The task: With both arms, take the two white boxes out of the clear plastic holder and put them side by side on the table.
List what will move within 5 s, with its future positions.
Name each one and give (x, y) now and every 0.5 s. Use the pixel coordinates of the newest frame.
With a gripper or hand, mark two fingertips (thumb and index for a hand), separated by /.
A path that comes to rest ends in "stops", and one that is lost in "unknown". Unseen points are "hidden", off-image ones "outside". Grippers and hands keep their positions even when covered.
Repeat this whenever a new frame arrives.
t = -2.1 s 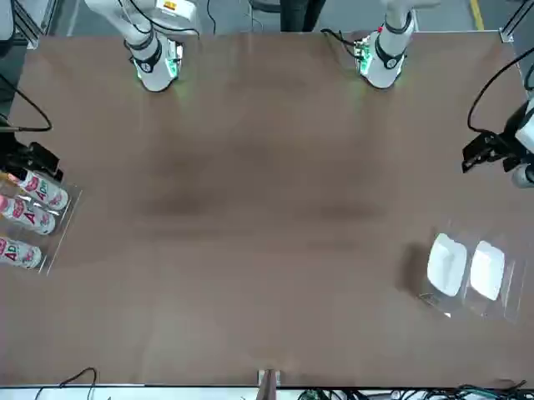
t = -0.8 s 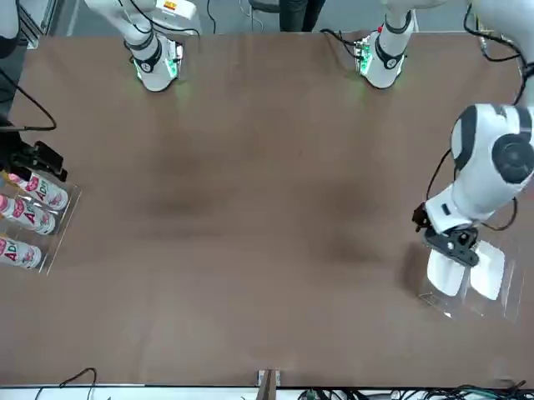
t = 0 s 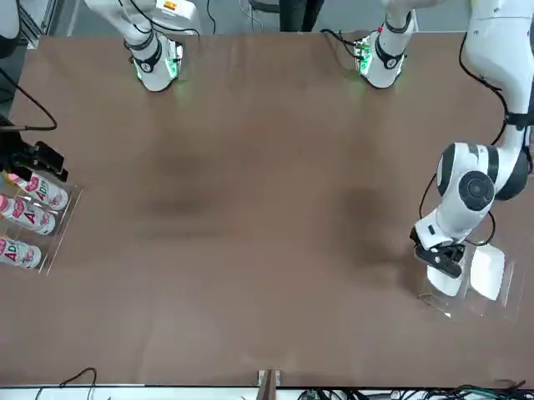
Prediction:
larger white box: (446, 264) (446, 264) (445, 267) (431, 267) (377, 235) (320, 182) (288, 145) (275, 164) (268, 184) (263, 187) (262, 188)
right gripper: (416, 254)/(446, 258) (423, 258)/(439, 261) (427, 262)/(433, 263) (414, 260)/(420, 262) (362, 232)/(368, 234) (306, 179)/(312, 181) (275, 142)/(280, 144) (262, 161)/(267, 163) (255, 179)/(260, 180) (248, 182)/(259, 183) (244, 180)/(268, 179)

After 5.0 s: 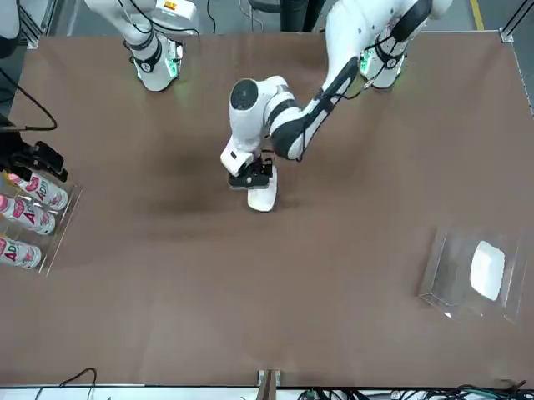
larger white box: (262, 188) (262, 188) (262, 188) (262, 188) (262, 188) (262, 188) (262, 188) (262, 188) (262, 188) (264, 192) (250, 209)
smaller white box: (487, 270) (487, 270) (487, 270) (487, 270) (487, 270) (487, 270) (484, 271) (473, 267) (456, 256) (451, 252) (440, 248)
left gripper: (67, 182)/(30, 181) (101, 177)/(68, 181) (146, 189)/(118, 188) (201, 181)/(176, 178) (251, 162)/(229, 158) (262, 174)/(243, 170) (264, 181)/(245, 179) (263, 187)/(246, 184) (260, 192)/(251, 188) (256, 195)/(252, 192) (241, 207)/(237, 206)
right gripper: (244, 180)/(268, 179) (309, 203)/(339, 202) (388, 225)/(421, 233) (432, 241)/(467, 248) (456, 251)/(488, 258) (466, 263)/(482, 266) (467, 265)/(474, 267) (457, 261)/(463, 263) (440, 251)/(447, 253) (435, 247)/(442, 249) (424, 243)/(431, 245)

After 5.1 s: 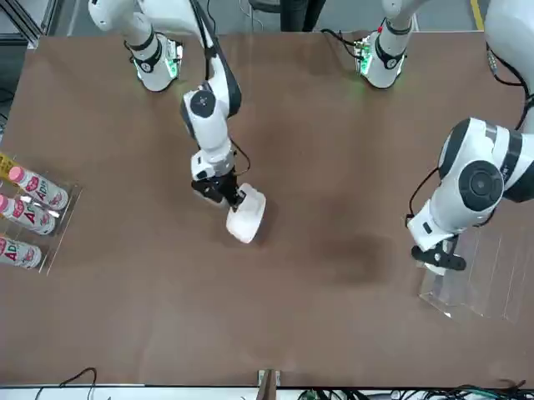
larger white box: (246, 213) (215, 233) (207, 253) (193, 282) (188, 303) (199, 309) (204, 309) stops
smaller white box: (437, 248) (385, 227) (335, 203) (321, 204) (285, 197) (271, 196) (269, 196) stops
left gripper: (237, 210)/(233, 209) (208, 224)/(204, 225) (203, 242)/(195, 244) (190, 270)/(183, 272) (187, 291)/(179, 292) (199, 297)/(191, 298) (204, 296)/(198, 297) (206, 296)/(200, 296) (208, 297)/(201, 298) (207, 302)/(201, 302) (207, 307)/(200, 306)
right gripper: (421, 242)/(428, 244) (372, 224)/(378, 226) (323, 201)/(329, 202) (309, 201)/(315, 203) (274, 194)/(279, 196) (260, 194)/(266, 195) (259, 196)/(273, 197) (268, 207)/(295, 209) (306, 221)/(337, 222) (366, 218)/(396, 215) (426, 215)/(455, 208)
human hand: outside outside outside outside outside outside (260, 7)/(257, 11) (249, 13)/(248, 20) stops

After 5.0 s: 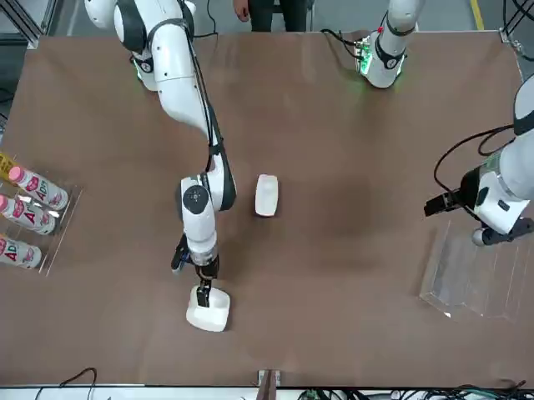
left gripper: (207, 307)/(200, 306) (211, 295)/(204, 287) (223, 273)/(209, 263) (241, 248)/(221, 241) (254, 225)/(233, 220) (261, 207)/(242, 203) (266, 200)/(248, 196) (268, 197)/(250, 193) (266, 197)/(251, 194) (265, 198)/(253, 195) (263, 199)/(257, 196)
right gripper: (426, 215)/(455, 208) (457, 192)/(492, 189) (472, 177)/(510, 175) (482, 162)/(522, 163) (483, 156)/(524, 159) (480, 156)/(521, 160) (482, 151)/(523, 155) stops
human hand: (247, 15)/(246, 21) (250, 14)/(249, 20) (250, 13)/(249, 19) (248, 12)/(248, 19) (247, 13)/(247, 19) (251, 11)/(250, 18) (256, 6)/(254, 12) (258, 3)/(256, 9) outside outside outside

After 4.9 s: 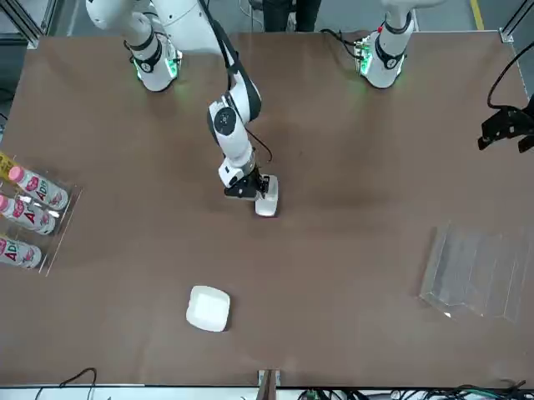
smaller white box: (266, 196) (265, 198) (257, 204) (219, 228) (176, 255) (158, 276) (157, 291) (160, 297) (162, 299) (162, 301) (163, 304)
left gripper: (264, 198)/(257, 196) (260, 200)/(255, 198) (250, 205)/(246, 203) (214, 223)/(209, 224) (176, 245)/(171, 247) (158, 265)/(152, 266) (155, 281)/(148, 282) (158, 287)/(152, 288) (161, 289)/(154, 290) stops
right gripper: (479, 149)/(521, 152) (480, 150)/(521, 152) (481, 150)/(522, 151) (481, 148)/(522, 150) (472, 148)/(513, 149) (471, 148)/(511, 148) (472, 147)/(513, 146) (466, 146)/(507, 146) (465, 145)/(506, 145) (461, 145)/(502, 145) (460, 145)/(502, 145)

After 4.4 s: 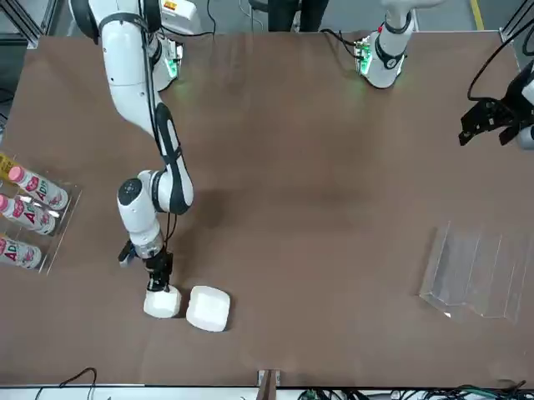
left gripper: (162, 291)/(155, 292) (163, 292)/(156, 293) (163, 293)/(156, 294) (164, 294)/(157, 295) (165, 302)/(153, 297) (156, 305)/(167, 279) (154, 295)/(154, 269) (159, 279)/(149, 260) (159, 258)/(141, 249) (126, 234)/(103, 226) (89, 193)/(58, 186)

